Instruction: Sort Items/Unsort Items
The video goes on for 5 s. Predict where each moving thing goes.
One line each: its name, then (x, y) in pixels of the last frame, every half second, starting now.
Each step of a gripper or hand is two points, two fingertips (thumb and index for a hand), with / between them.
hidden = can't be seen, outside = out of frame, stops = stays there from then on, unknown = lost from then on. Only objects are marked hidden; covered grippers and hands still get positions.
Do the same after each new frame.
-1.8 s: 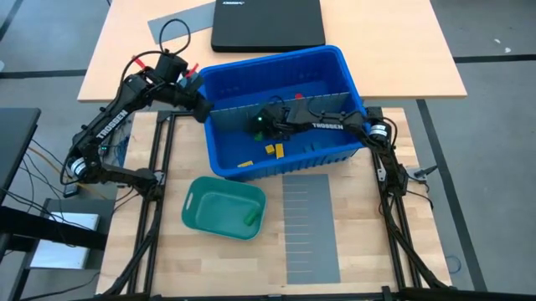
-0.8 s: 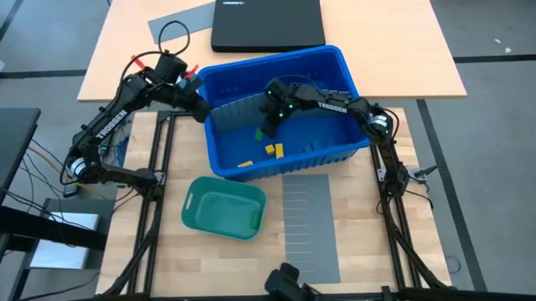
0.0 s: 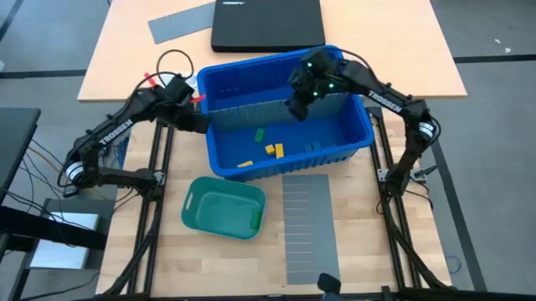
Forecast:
blue plastic bin: (286, 112) (284, 107) (281, 104) (279, 101) stops
gray slotted divider: (279, 112) (277, 107) (277, 104) (277, 100) (277, 96) (277, 91) (278, 83) (281, 61) (286, 52) (292, 90) (319, 166)
robot's left gripper: (198, 129)/(198, 129) (208, 112)/(208, 112) (202, 79)/(202, 79) (203, 50)/(204, 51) (218, 66)/(219, 67) (219, 70)/(220, 71) (219, 70)/(220, 71) (219, 66)/(220, 68) stops
robot's right gripper: (285, 104)/(285, 104) (285, 111)/(285, 111) (281, 111)/(281, 111) (300, 82)/(301, 80) (294, 97)/(297, 89) (292, 99)/(292, 98) (294, 77)/(294, 77) (297, 58)/(297, 58) (303, 54)/(303, 54) (307, 90)/(307, 90) (323, 159)/(323, 159)

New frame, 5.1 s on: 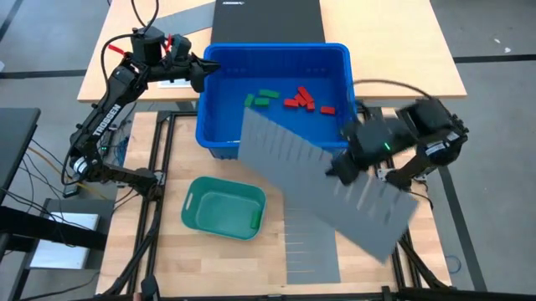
gray slotted divider: (325, 183) (343, 224) (337, 226) (328, 220) (321, 217) (309, 228) stops
green plastic basket: (224, 207) (224, 207) (224, 207) (224, 207) (224, 207) (220, 211) (215, 216) stops
green block: (255, 219) (255, 219) (255, 219) (255, 219) (255, 219) (252, 224) (245, 232) stops
hand on the right: outside outside outside outside outside outside outside outside (325, 285)/(338, 276) (323, 272)/(337, 263) (323, 270)/(337, 261)
robot's left gripper: (219, 64)/(220, 66) (219, 64)/(220, 66) (219, 65)/(220, 66) (219, 65)/(220, 66) (219, 65)/(220, 66) (219, 65)/(220, 67) (219, 68)/(220, 70) (219, 73)/(221, 76) (209, 122)/(211, 125) (205, 134)/(208, 140) (202, 137)/(205, 142)
robot's right gripper: (328, 173)/(328, 173) (340, 213)/(340, 213) (339, 218)/(339, 218) (338, 216)/(338, 216) (331, 219)/(334, 218) (319, 203)/(328, 199) (310, 125)/(318, 121) (289, 76)/(294, 68) (288, 89)/(293, 79) (290, 100)/(294, 91) (290, 105)/(294, 96)

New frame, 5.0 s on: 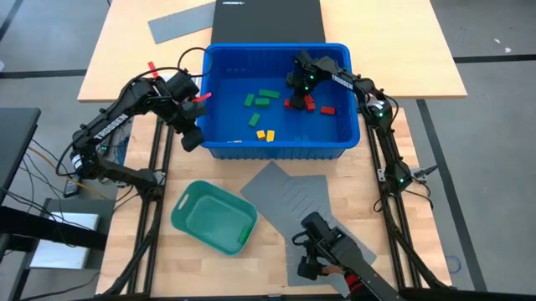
green plastic basket: (214, 217) (214, 217) (214, 217) (214, 217) (214, 217) (218, 213) (222, 206) (225, 200) (228, 196) stops
green block: (244, 234) (244, 234) (244, 234) (244, 234) (244, 234) (247, 229) (252, 221) (257, 213) (258, 208) (253, 208) (249, 207)
red block: (291, 103) (288, 94) (285, 85) (281, 77) (281, 78) (282, 76) (272, 101) (261, 127) (253, 151) (248, 173) (243, 196)
robot's left gripper: (202, 137)/(205, 142) (201, 153)/(201, 158) (189, 183)/(189, 183) (201, 219)/(201, 220) (200, 263)/(200, 263) (218, 249)/(218, 249) (245, 217)/(245, 217) (225, 141)/(225, 141) (217, 84)/(217, 84) (223, 84)/(223, 84) (223, 82)/(223, 82)
robot's right gripper: (290, 105)/(294, 96) (292, 107)/(293, 103) (286, 93)/(288, 89) (281, 82)/(283, 77) (282, 83)/(283, 78) (282, 81)/(284, 76) (281, 77)/(282, 72) (268, 109)/(267, 104) (252, 161)/(250, 156) (243, 174)/(243, 165) (277, 93)/(284, 87)

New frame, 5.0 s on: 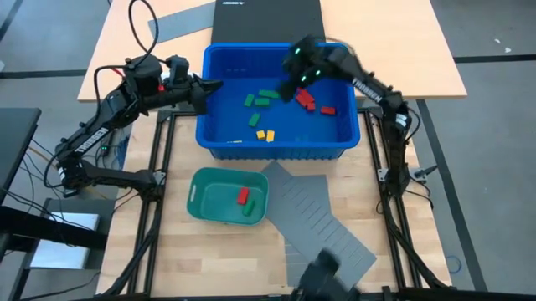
green block: (249, 207) (252, 209) (255, 210) (257, 212) stops
small red block: (311, 106) hidden hidden hidden (308, 100) (283, 124) (261, 162) (252, 194) (246, 209) stops
robot's left gripper: (223, 82)/(223, 82) (227, 75)/(227, 75) (234, 76)/(234, 76) (235, 77)/(235, 77) (235, 78)/(235, 78) (236, 79)/(236, 79) (235, 78)/(235, 78) (237, 80)/(237, 80) stops
robot's right gripper: (277, 93)/(284, 87) (306, 91)/(317, 88) (307, 105)/(318, 102) (308, 109)/(317, 107) (307, 106)/(312, 105) (277, 112)/(279, 109) (254, 168)/(255, 163) (251, 177)/(253, 169) (251, 170)/(251, 170) (258, 182)/(259, 181) (260, 172)/(260, 172)

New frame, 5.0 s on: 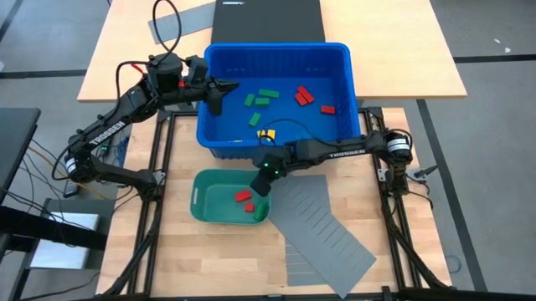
red block: (301, 100) hidden (301, 100) (301, 100) (301, 100) (301, 100) (303, 97) (278, 108) (255, 147) (234, 192) (226, 207)
long red block: (306, 94) (306, 94) (306, 94) (306, 94) (306, 94) (306, 95) (307, 94) (282, 106) (259, 146) (239, 192) (237, 203)
hand on the right: outside outside (322, 285)/(338, 278) (319, 271)/(337, 264) (315, 266)/(334, 258) (316, 265)/(333, 258) (323, 275)/(338, 268) outside outside outside outside
robot's left gripper: (239, 84)/(239, 84) (239, 79)/(239, 79) (237, 74)/(237, 74) (236, 71)/(236, 71) (236, 71)/(236, 71) (236, 71)/(236, 71) (236, 71)/(236, 71) (235, 70)/(235, 70) (230, 65)/(230, 65) (231, 74)/(231, 74) (233, 78)/(233, 78)
robot's right gripper: (260, 172)/(260, 172) (271, 102)/(271, 101) (295, 86)/(299, 83) (299, 103)/(308, 96) (295, 99)/(307, 92) (297, 102)/(305, 96) (298, 100)/(306, 94) (279, 103)/(286, 95) (237, 168)/(241, 157) (226, 196)/(231, 185) (246, 138)/(254, 126)

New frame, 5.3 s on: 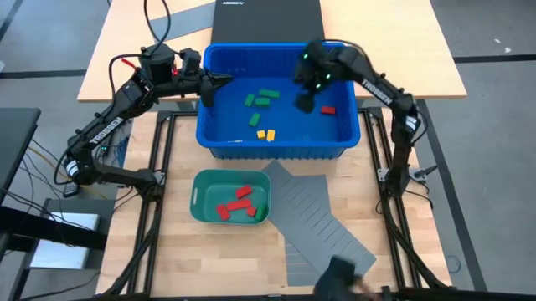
red block: (327, 110) (327, 110) (327, 110) (319, 111) (299, 115) (279, 120) (251, 149) (245, 192) (242, 212) stops
hand on the right: (352, 290)/(362, 283) outside (359, 273)/(375, 265) (366, 275)/(380, 266) outside outside outside outside (300, 291)/(312, 288) (308, 293)/(322, 290) (317, 294)/(333, 291)
robot's left gripper: (233, 78)/(233, 78) (232, 76)/(232, 76) (232, 78)/(232, 78) (231, 84)/(231, 85) (231, 85)/(231, 85) (227, 74)/(227, 74) (219, 65)/(219, 65) (223, 70)/(223, 70) (222, 72)/(222, 72) (224, 72)/(224, 72) (247, 68)/(247, 68)
robot's right gripper: (295, 103)/(302, 90) (313, 96)/(317, 85) (323, 100)/(326, 90) (327, 115)/(328, 106) (326, 114)/(327, 110) (297, 100)/(299, 97) (249, 150)/(249, 145) (240, 174)/(240, 163) (247, 131)/(251, 119) (268, 100)/(273, 91) (282, 78)/(284, 75)

